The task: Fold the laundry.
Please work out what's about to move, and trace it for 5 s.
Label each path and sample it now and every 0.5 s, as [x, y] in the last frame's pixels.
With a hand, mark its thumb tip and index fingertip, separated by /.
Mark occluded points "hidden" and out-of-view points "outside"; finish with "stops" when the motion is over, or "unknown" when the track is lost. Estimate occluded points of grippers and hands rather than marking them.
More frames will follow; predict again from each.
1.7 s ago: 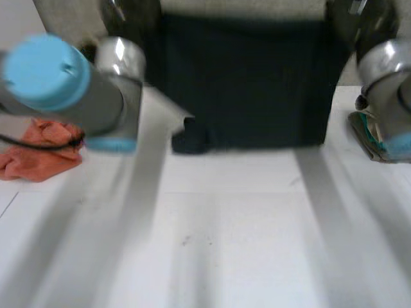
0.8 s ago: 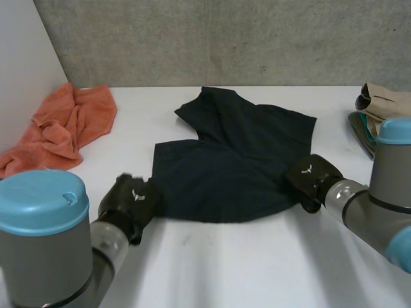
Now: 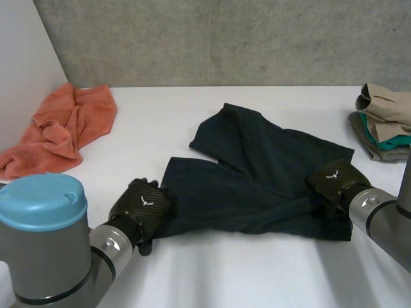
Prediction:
dark shorts: [250, 183] [242, 199] [234, 215] [231, 216] [231, 211] [230, 211] [230, 212] [230, 215] [231, 218] [250, 207] [257, 185]
left robot hand: [161, 209]/[171, 195] [161, 208]/[173, 186] [162, 207]/[176, 176] [168, 182]/[185, 153] [165, 167]/[175, 149] [165, 177]/[173, 163] [145, 208]/[161, 169] [143, 244]/[159, 211] [148, 280]/[161, 262] [170, 207]/[180, 192] [192, 139]/[204, 105]
right robot hand: [318, 200]/[308, 183] [319, 224]/[309, 208] [321, 249]/[311, 234] [320, 245]/[309, 228] [320, 241]/[309, 224] [320, 240]/[310, 224] [320, 237]/[309, 219] [322, 242]/[311, 225] [323, 249]/[313, 234] [333, 206]/[323, 190] [332, 166]/[319, 131]

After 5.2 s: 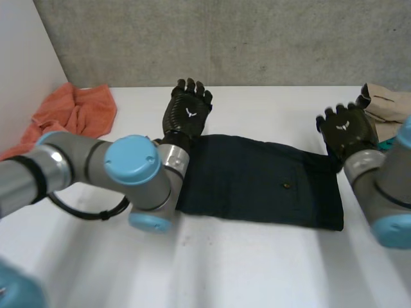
dark shorts: [257, 182] [252, 184] [286, 189] [243, 183] [242, 186] [241, 189] [241, 193] [242, 178] [243, 164] [250, 161] [257, 159]
left robot hand: [195, 138]/[209, 94] [184, 166]/[199, 116] [179, 173]/[195, 112] [164, 158]/[175, 95] [186, 158]/[212, 92] [209, 158]/[248, 89] [231, 157]/[284, 86] [227, 163]/[283, 93] [222, 168]/[281, 100] [218, 170]/[273, 101] [214, 171]/[265, 103]
right robot hand: [335, 167]/[320, 119] [326, 199]/[317, 182] [371, 180]/[360, 162] [202, 207]/[179, 190] [225, 209]/[203, 182] [248, 212]/[228, 174] [271, 215]/[252, 166] [267, 192]/[251, 155] [262, 168]/[250, 145] [271, 164]/[260, 141] [280, 159]/[269, 136]

